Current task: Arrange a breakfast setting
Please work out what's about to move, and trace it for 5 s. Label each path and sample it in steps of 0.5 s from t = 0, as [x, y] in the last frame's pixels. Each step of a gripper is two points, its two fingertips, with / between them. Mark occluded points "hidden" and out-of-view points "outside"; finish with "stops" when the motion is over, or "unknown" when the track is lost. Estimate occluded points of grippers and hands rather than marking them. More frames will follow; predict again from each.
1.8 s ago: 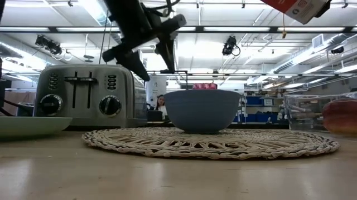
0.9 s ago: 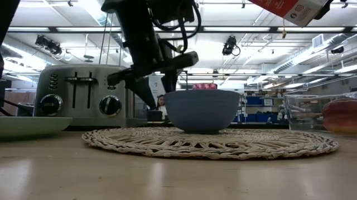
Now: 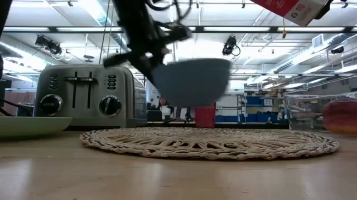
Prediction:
blue bowl: [191, 82] [165, 103] [170, 111] stops
red and white Life cereal box: [291, 7] [293, 7] [291, 8] [273, 10] [264, 18] [257, 27] [257, 34] [257, 35] [257, 36] [256, 37] [255, 33]
robot's left gripper: [159, 86]/[160, 86] [133, 97]/[134, 97] [136, 103]/[143, 103] [129, 62]/[145, 56] [125, 23]/[136, 13] [125, 24]/[136, 14] [123, 20]/[134, 9] [126, 18]/[137, 7] [126, 17]/[136, 6] [125, 15]/[135, 3] [124, 13]/[133, 1]
robot's right gripper: outside outside outside outside outside/[298, 9] [307, 5]/[292, 22] [302, 14]/[290, 31] [303, 16]/[292, 33] [302, 11]/[291, 28] [302, 3]/[289, 20] outside/[289, 15]

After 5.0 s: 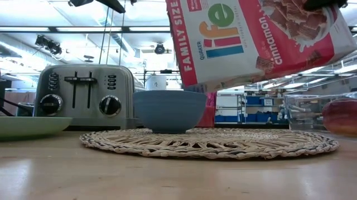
blue bowl: [170, 111] [170, 111] [177, 107] [173, 110] stops
red and white Life cereal box: [255, 33] [249, 37] [249, 41] [246, 35] [244, 32] [243, 33] [242, 33] [241, 33] [241, 34] [245, 34] [249, 32]
robot's left gripper: [124, 13]/[133, 1] [116, 15]/[121, 4] [115, 15]/[120, 4] [118, 12]/outside outside outside outside outside outside outside outside
robot's right gripper: outside/[289, 15] outside/[284, 14] [294, 5]/[282, 19] [292, 1]/[280, 15] outside/[279, 12] outside/[278, 12] outside/[279, 10] outside/[277, 10] outside/[278, 13] outside/[278, 14] outside/[286, 9]

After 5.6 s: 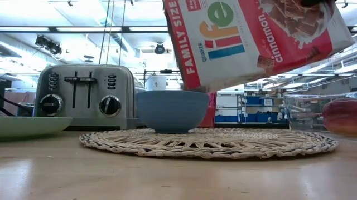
red and white Life cereal box: [254, 31] [256, 22] [257, 32] [257, 34] [256, 33] [257, 29] [260, 20] [260, 14] [258, 10] [255, 4] hidden
robot's right gripper: outside/[287, 9] outside/[289, 4] outside/[290, 12] outside/[291, 13] outside/[291, 13] outside/[292, 11] outside/[294, 6] outside/[293, 1] outside outside outside

